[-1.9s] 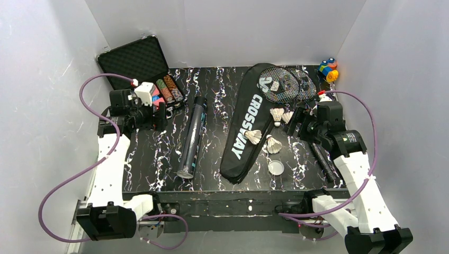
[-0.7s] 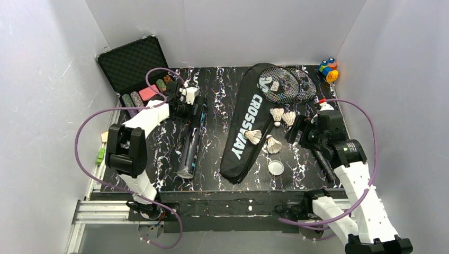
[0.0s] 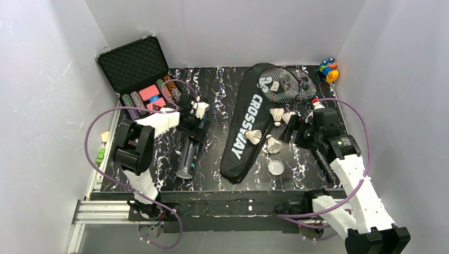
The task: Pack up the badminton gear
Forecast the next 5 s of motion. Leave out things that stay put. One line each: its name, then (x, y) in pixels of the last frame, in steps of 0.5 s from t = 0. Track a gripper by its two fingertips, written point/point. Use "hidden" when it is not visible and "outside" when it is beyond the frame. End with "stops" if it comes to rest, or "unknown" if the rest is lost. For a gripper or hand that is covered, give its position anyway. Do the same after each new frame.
black shuttlecock tube: (193, 139) (190, 144) (182, 150) (182, 156) (182, 161) (182, 164) (184, 164) (184, 162) stops
white feather shuttlecock 1: (253, 136) (253, 136) (253, 136) (253, 136) (253, 136) (254, 134) (245, 142) (238, 154) (231, 157) (227, 155) (228, 152)
left gripper: (191, 137)/(203, 140) (188, 141)/(197, 149) (185, 142)/(192, 154) (187, 148)/(191, 162) (188, 153)/(190, 169) (188, 156)/(189, 172) (192, 155)/(193, 171) (193, 153)/(195, 170) stops
right gripper: (281, 140)/(289, 143) (279, 140)/(286, 144) (268, 134)/(277, 140) (261, 131)/(268, 139) (256, 129)/(261, 138) (255, 130)/(259, 135) (249, 142)/(251, 145) (242, 155)/(243, 158) (231, 156)/(232, 160) (227, 154)/(229, 157) (240, 151)/(244, 156)

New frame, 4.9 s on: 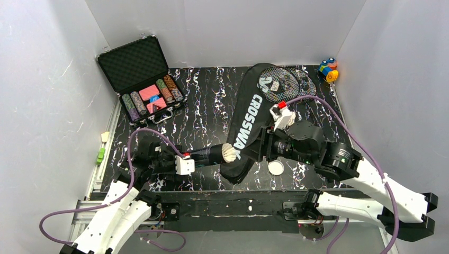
white feather shuttlecock 2: hidden hidden hidden (274, 145) (274, 145) (274, 145) (274, 144) (272, 141) (261, 144) (243, 153) (232, 157)
right gripper: (241, 151)/(246, 156) (234, 150)/(237, 154) (236, 146)/(241, 151) (250, 136)/(259, 145) (261, 135)/(272, 146) (269, 139)/(280, 150) (274, 139)/(280, 147) (272, 139)/(276, 144) (262, 144)/(263, 147) (244, 153)/(245, 156) (229, 157)/(231, 160)

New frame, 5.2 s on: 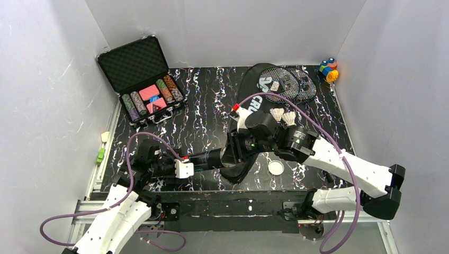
white feather shuttlecock 3: (277, 116) hidden (277, 116) (277, 116) hidden (277, 116) (277, 116) (275, 113) (266, 115) (254, 124) (242, 133)
right gripper: (222, 157)/(224, 161) (235, 152)/(238, 156) (231, 153)/(234, 156) (226, 149)/(229, 152) (241, 128)/(245, 132) (271, 91)/(278, 97) (274, 102)/(281, 106) (276, 105)/(280, 107) (269, 109)/(272, 111) (258, 120)/(260, 122) (247, 131)/(249, 133)

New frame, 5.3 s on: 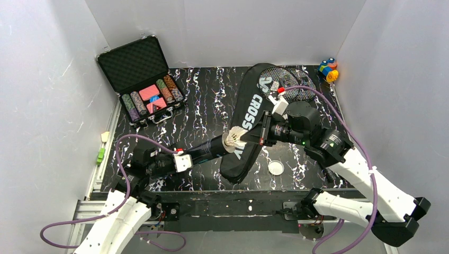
right gripper: (241, 137)/(242, 140) (236, 141)/(238, 144) (232, 145)/(234, 148) (230, 142)/(232, 145) (224, 139)/(226, 142) (235, 133)/(239, 137) (273, 112)/(281, 117) (285, 108)/(294, 112) stops

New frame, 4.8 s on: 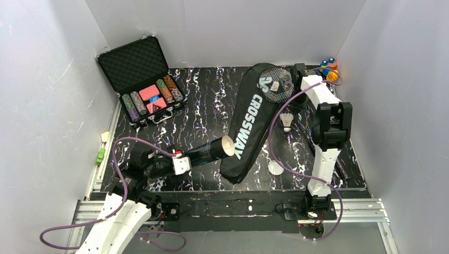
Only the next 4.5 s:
white feather shuttlecock 4: (286, 121) (278, 114) (248, 117) (240, 127) (229, 135) (228, 134) (228, 134) hidden hidden hidden
right gripper: (288, 112)/(292, 113) (283, 106)/(287, 108) (256, 111)/(258, 113) (247, 121)/(248, 123) (236, 127)/(237, 130) (234, 128)/(235, 131) (233, 131)/(236, 135) (235, 131)/(238, 135) (236, 131)/(240, 135) (238, 131)/(242, 135)

